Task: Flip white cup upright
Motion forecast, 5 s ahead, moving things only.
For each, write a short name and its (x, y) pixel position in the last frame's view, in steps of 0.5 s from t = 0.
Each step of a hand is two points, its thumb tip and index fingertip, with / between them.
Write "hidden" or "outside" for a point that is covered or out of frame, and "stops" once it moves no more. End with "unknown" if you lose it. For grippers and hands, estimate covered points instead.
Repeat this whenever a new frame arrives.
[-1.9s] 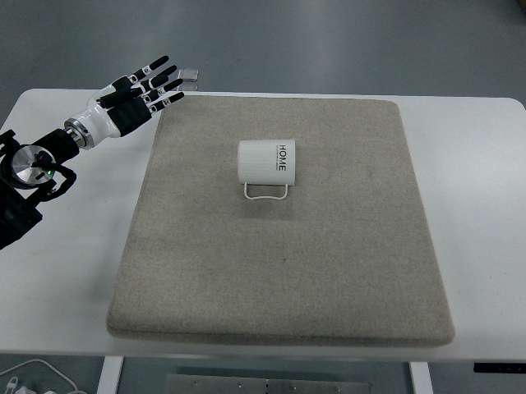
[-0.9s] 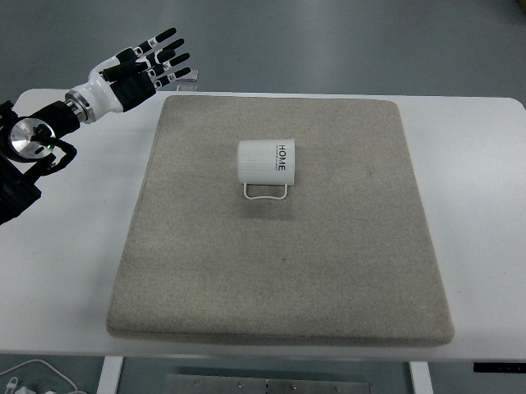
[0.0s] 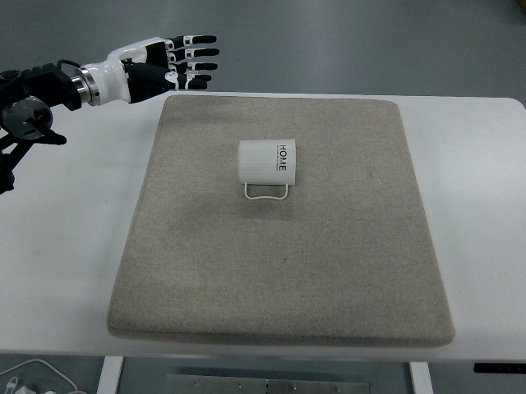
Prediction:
white mug with HOME lettering: (266, 163) (266, 163) (266, 163) (266, 163) (266, 163) (266, 163) (266, 163) (264, 162) (277, 146) (294, 127) (293, 125)
black and white five-fingered robot hand: (206, 85)/(215, 39) (233, 139)/(257, 81) (231, 158)/(265, 101) (245, 166)/(281, 112) (260, 174)/(297, 122) (267, 181)/(305, 131) (265, 186)/(303, 137) (265, 187)/(300, 141) (279, 171)/(308, 119) (296, 151)/(318, 92) (294, 147)/(313, 85)

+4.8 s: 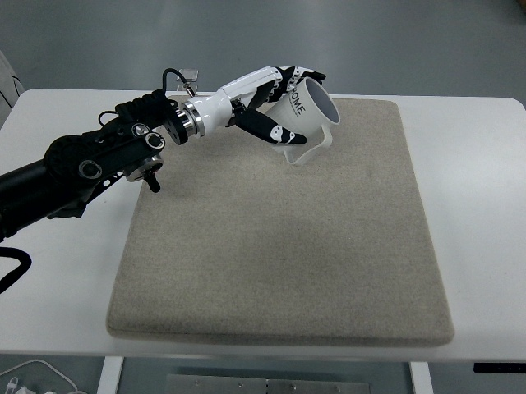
white mug with HOME lettering: (303, 117) (278, 137) (253, 157) (262, 154) (265, 149) (260, 150) (256, 152) (253, 157) (257, 166) stops
black and white five-fingered robot hand: (306, 140)/(325, 76) (278, 157)/(297, 96) (251, 174)/(269, 116) (260, 171)/(279, 113) (264, 166)/(281, 107) (260, 167)/(276, 109) (256, 168)/(271, 111) (253, 170)/(267, 116) (251, 169)/(264, 119) (245, 156)/(258, 103) (221, 119)/(225, 63)

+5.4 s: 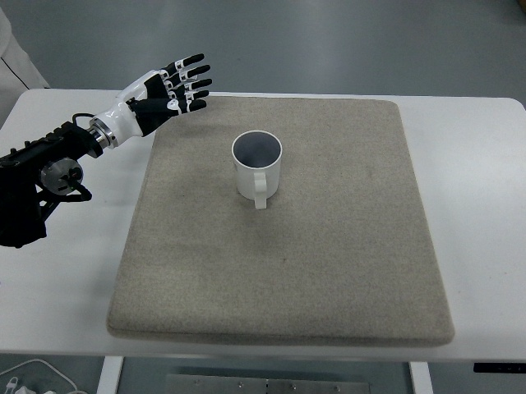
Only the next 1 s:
black and white five-fingered robot hand: (205, 103)/(203, 56) (192, 82)/(185, 56) (179, 71)/(177, 53)

